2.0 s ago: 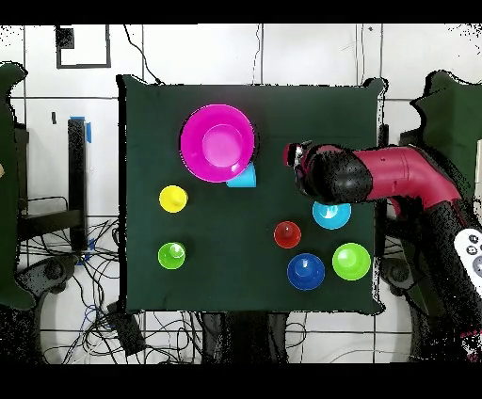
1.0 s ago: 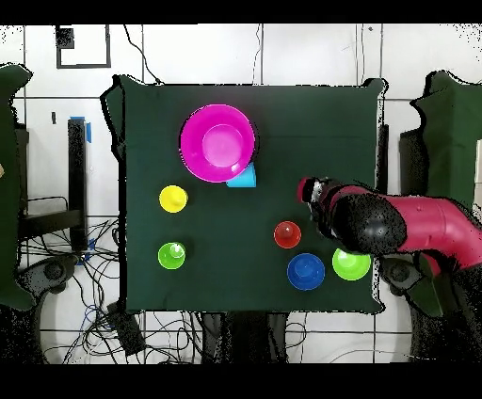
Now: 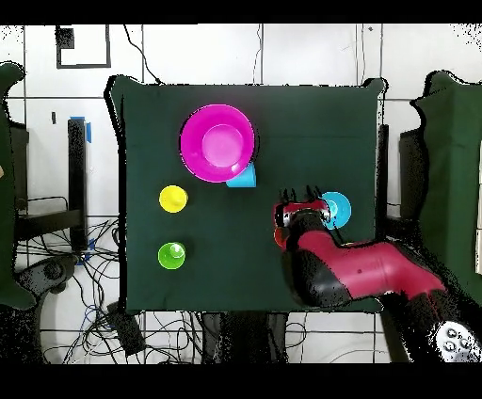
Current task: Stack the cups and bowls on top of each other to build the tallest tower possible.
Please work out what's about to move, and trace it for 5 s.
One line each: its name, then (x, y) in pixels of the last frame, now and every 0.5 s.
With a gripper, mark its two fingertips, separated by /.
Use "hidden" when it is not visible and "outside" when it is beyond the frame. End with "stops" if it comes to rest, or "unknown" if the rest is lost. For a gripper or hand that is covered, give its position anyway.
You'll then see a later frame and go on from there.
gripper: (289, 189)/(306, 188) (268, 175)/(284, 173) (299, 202)/(313, 203) (325, 207)/(340, 208) (320, 185)/(335, 182) (306, 166)/(320, 161) (317, 167)/(332, 165) (317, 174)/(332, 174) (303, 178)/(318, 176) (301, 186)/(316, 184) (304, 202)/(318, 202)

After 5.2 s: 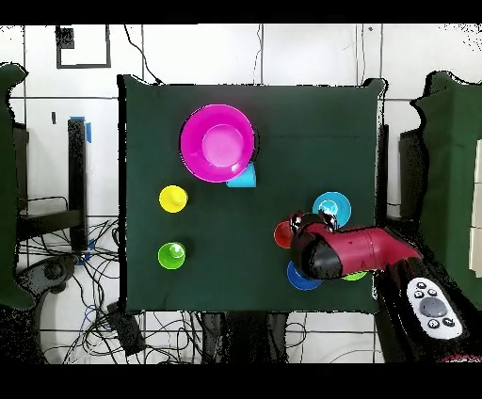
light blue bowl: (332, 211) (332, 211) (332, 211) (332, 211) (332, 211) (332, 211) (331, 213) (330, 213) (329, 211) (333, 206) (334, 197)
gripper: (304, 211)/(319, 211) (310, 225)/(324, 229) (322, 233)/(336, 236) (327, 238)/(342, 241) (328, 235)/(342, 239) (328, 227)/(342, 231) (326, 229)/(339, 233) (322, 225)/(335, 228) (322, 224)/(335, 227) (326, 221)/(340, 224) (337, 216)/(352, 220)

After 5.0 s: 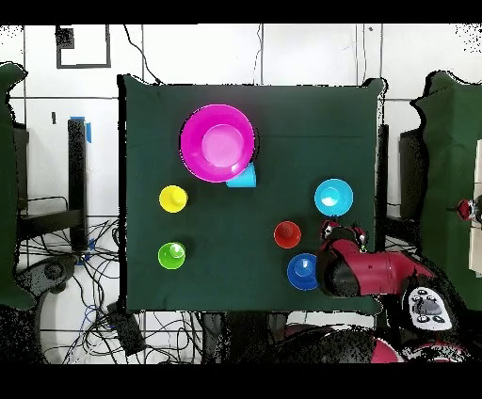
light blue bowl: (334, 197) (334, 197) (334, 197) (336, 202) (337, 207) (331, 204) (326, 205) (318, 204) (308, 201) stops
gripper: (337, 216)/(352, 220) (336, 214)/(350, 218) (326, 207)/(340, 210) (328, 206)/(341, 209) (328, 206)/(340, 210) (320, 202)/(333, 206) (318, 203)/(330, 207) (312, 200)/(325, 203) (301, 197)/(314, 199) stops

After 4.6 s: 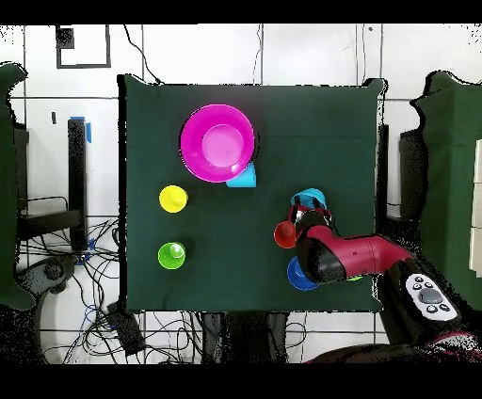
light blue bowl: (308, 201) (308, 201) (314, 202) (321, 202) (326, 203) (328, 203) (329, 202) (334, 199) stops
gripper: (300, 197)/(313, 199) (302, 195)/(316, 198) (311, 203)/(325, 208) (311, 202)/(325, 207) (302, 208)/(315, 212) (295, 214)/(307, 218) (295, 205)/(307, 209) (302, 194)/(314, 197) (294, 186)/(307, 187) (296, 186)/(310, 187) (299, 199)/(313, 200)

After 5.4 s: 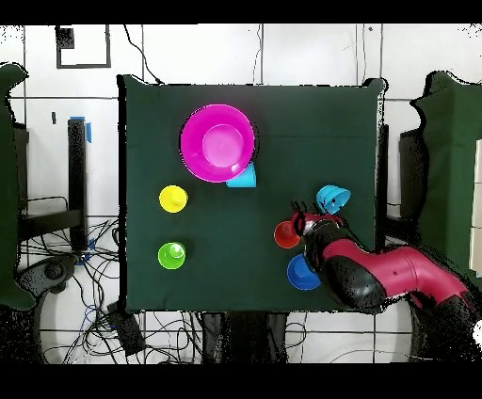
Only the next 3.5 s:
gripper: (298, 201)/(312, 202) (288, 201)/(300, 203) (285, 202)/(299, 201) (289, 193)/(305, 188) (301, 180)/(317, 175) (346, 204)/(363, 204) (333, 208)/(349, 209) (297, 192)/(313, 191)

